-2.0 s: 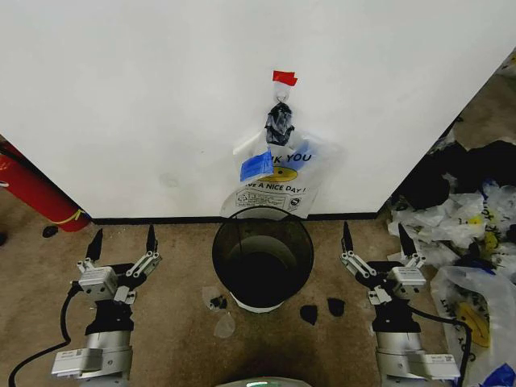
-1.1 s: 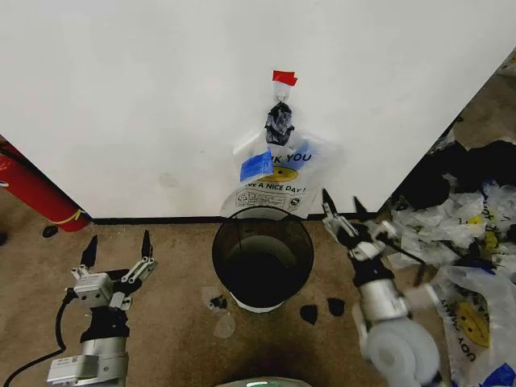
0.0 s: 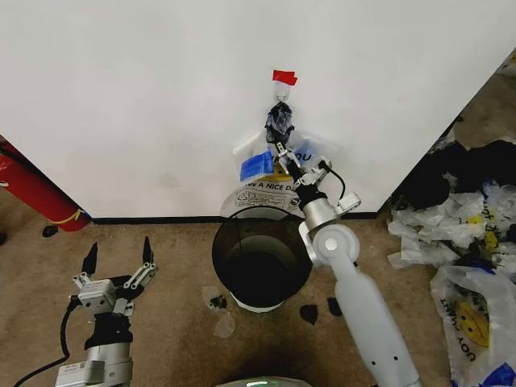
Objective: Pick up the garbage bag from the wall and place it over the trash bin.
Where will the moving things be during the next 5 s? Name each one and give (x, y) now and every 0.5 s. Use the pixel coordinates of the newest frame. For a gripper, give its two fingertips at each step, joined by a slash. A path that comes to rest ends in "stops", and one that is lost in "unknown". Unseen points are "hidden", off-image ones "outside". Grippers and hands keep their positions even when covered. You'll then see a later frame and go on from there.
white plastic bag with blue handles: (276, 171) (276, 171) (273, 169) (274, 169) (275, 170) (276, 173) (278, 175) (279, 178) (281, 180) (282, 183) (284, 186)
robot's left gripper: (97, 244)/(145, 237) (94, 243)/(143, 236) (91, 242)/(141, 235) (90, 243)/(139, 235) (90, 243)/(140, 235) (94, 243)/(143, 235) (96, 241)/(144, 234) (100, 242)/(147, 235) (102, 241)/(148, 235) (104, 244)/(150, 238) (112, 232)/(158, 229)
robot's right gripper: (289, 148)/(278, 134) (287, 140)/(275, 128) (280, 135)/(275, 130) (280, 131)/(280, 131) (290, 149)/(290, 149) (305, 180)/(305, 180) (324, 231)/(324, 231) (347, 281)/(347, 281) (348, 310)/(348, 310) (346, 335)/(346, 335) (342, 299)/(342, 299)

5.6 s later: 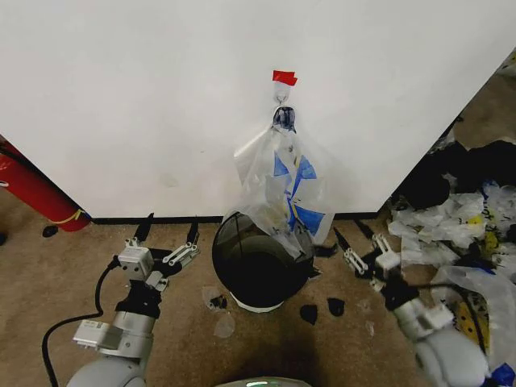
robot's left gripper: (155, 214)/(197, 217) (145, 222)/(187, 222) (141, 224)/(184, 223) (140, 223)/(183, 222) (147, 216)/(187, 214) (217, 225)/(248, 227) (264, 200)/(295, 202) (258, 202)/(287, 201) (269, 205)/(296, 204) (274, 203)/(290, 202) (277, 201)/(278, 200)
robot's right gripper: (354, 228)/(340, 235) (337, 204)/(316, 228) (311, 212)/(304, 226) (308, 218)/(308, 218) (337, 192)/(337, 192) (338, 197)/(338, 198) (345, 197)/(345, 197) (344, 203)/(344, 203) (349, 198)/(349, 198) stops

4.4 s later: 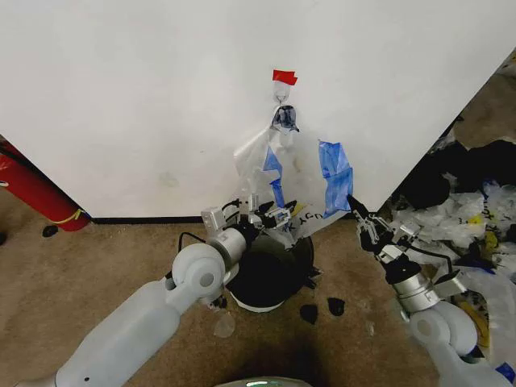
white plastic bag with blue handles: (290, 184) (290, 184) (289, 183) (292, 192) (293, 206) (305, 193) (308, 166) (291, 131) (274, 133) (280, 166) (277, 187)
robot's left gripper: (275, 202)/(294, 201) (277, 199)/(281, 199) (276, 198)/(276, 198) (259, 229)/(259, 229) (260, 260)/(260, 260) (264, 227)/(264, 227) (228, 137)/(228, 137) (172, 49)/(172, 49) outside (172, 101)/(172, 101) (178, 100)/(178, 100)
robot's right gripper: (352, 198)/(352, 198) (351, 198)/(351, 198) (352, 196)/(352, 196) (361, 219)/(361, 219) (353, 240)/(353, 240) (365, 197)/(365, 197) (391, 133)/(391, 133) (449, 61)/(449, 61) (456, 53)/(456, 53) (412, 107)/(412, 107) (382, 133)/(382, 133)

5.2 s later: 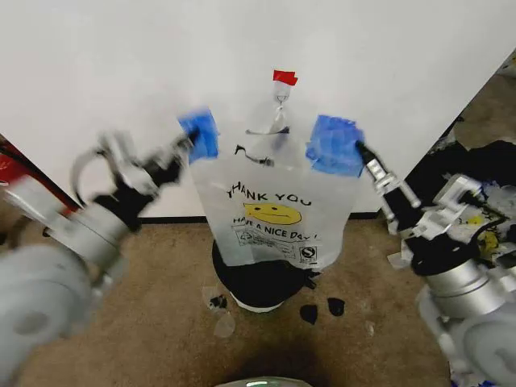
white plastic bag with blue handles: (274, 192) (271, 206) (268, 223) (272, 240) (274, 253) (272, 270) (271, 281) stops
robot's left gripper: (193, 124)/(193, 124) (216, 185)/(216, 185) (215, 229)/(215, 229) (218, 260)/(218, 260) (211, 279)/(211, 279) (207, 296)/(207, 296) (203, 308)/(203, 308) (200, 302)/(201, 302) (203, 302)/(203, 302) (203, 308)/(210, 307) (185, 319)/(211, 317)
robot's right gripper: (369, 142)/(369, 142) (335, 189)/(335, 189) (343, 220)/(343, 220) (330, 261)/(329, 261) (352, 282)/(352, 282) (329, 298)/(329, 298) (329, 294)/(329, 294) (323, 281)/(323, 281) (321, 281)/(321, 281) (327, 280)/(323, 279) (347, 285)/(329, 282)

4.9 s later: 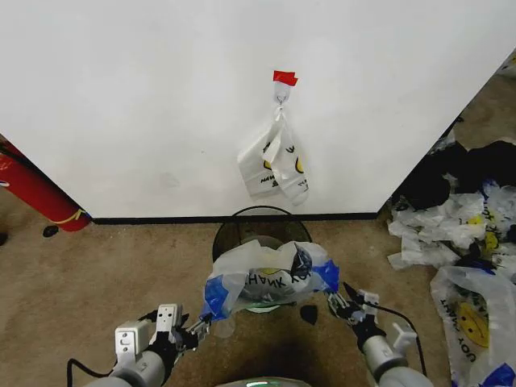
white plastic bag with blue handles: (269, 277) (270, 278) (271, 275) (271, 274) (271, 274) (271, 274) (271, 274) (273, 276) (277, 279) (283, 273) (284, 258)
black mesh trash bin: (263, 259) (263, 259) (263, 259) (263, 259) (263, 259) (263, 259) (263, 259) (264, 260) (267, 261) (270, 254) (265, 241)
robot's left gripper: (189, 316)/(212, 315) (169, 341)/(206, 336) (144, 280)/(180, 271) (158, 220)/(193, 217) (193, 200)/(222, 208) (233, 190)/(255, 208) (249, 194)/(263, 215) (249, 207)/(259, 222) (258, 214)/(261, 219) (258, 212)/(258, 212) (241, 203)/(242, 204)
robot's right gripper: (344, 283)/(328, 280) (365, 290)/(337, 288) (368, 274)/(346, 289) (377, 270)/(354, 291) (390, 246)/(363, 266) (420, 252)/(389, 270) (424, 255)/(393, 272) (422, 257)/(392, 274) (415, 260)/(385, 277) (412, 258)/(382, 276) (408, 255)/(379, 273)

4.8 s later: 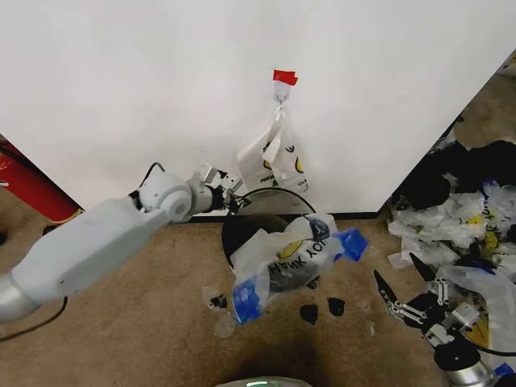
white plastic bag with blue handles: (289, 260) (278, 254) (273, 255) (274, 259) (274, 263) stops
black mesh trash bin: (272, 239) (254, 243) (248, 249) (249, 255) (250, 260) stops
robot's left gripper: (250, 201)/(250, 201) (215, 208)/(216, 208) (210, 233)/(210, 233) (202, 245)/(203, 245) (208, 248)/(208, 248) (202, 247)/(216, 247) (193, 229)/(226, 235) (200, 228)/(234, 236) (199, 230)/(233, 238) (199, 231)/(233, 239) (201, 234)/(234, 242)
robot's right gripper: (410, 255)/(380, 273) (401, 255)/(372, 274) (386, 255)/(358, 274) (379, 259)/(352, 278) (375, 262)/(349, 281) (363, 269)/(350, 281) (340, 266)/(342, 270) (321, 262)/(326, 268) (306, 246)/(309, 249) (301, 245)/(303, 246) (308, 244)/(308, 244)

